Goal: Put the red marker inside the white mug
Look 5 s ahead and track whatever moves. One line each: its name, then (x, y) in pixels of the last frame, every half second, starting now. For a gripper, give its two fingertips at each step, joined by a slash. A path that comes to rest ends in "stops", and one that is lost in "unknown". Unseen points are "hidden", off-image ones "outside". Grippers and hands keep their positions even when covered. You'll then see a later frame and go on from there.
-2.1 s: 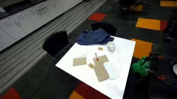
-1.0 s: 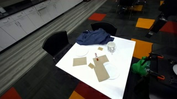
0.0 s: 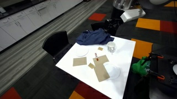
gripper: (115, 29)/(106, 33) (108, 37)/(99, 40) (103, 42)/(95, 45) (104, 44)/(96, 47) (103, 45)/(96, 48) (104, 48)/(96, 51) (102, 50)/(94, 52) (101, 51)/(94, 53) (100, 53)/(94, 55) (100, 54)/(94, 56) (98, 54)/(94, 56)

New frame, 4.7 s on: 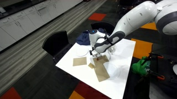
red marker: (97, 57) (97, 57) (96, 56) (95, 53) (100, 50) (106, 47) (111, 44) (110, 43) (110, 41) hidden hidden
gripper: (99, 54)/(93, 56) (97, 55)/(95, 56) (96, 55)/(95, 55) (94, 51)/(93, 51) (99, 47)/(97, 48) (105, 44)/(104, 45) (108, 43)/(107, 44) (108, 41)/(106, 42) (107, 39)/(105, 40) (112, 36)/(110, 36) (114, 36)/(112, 36)

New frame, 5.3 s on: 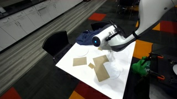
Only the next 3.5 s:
gripper: (113, 36)/(111, 37) (113, 37)/(111, 37) (115, 38)/(113, 38) (115, 39)/(113, 39) (114, 40)/(111, 40) (116, 42)/(109, 41) (116, 36)/(108, 36) (117, 28)/(108, 28)

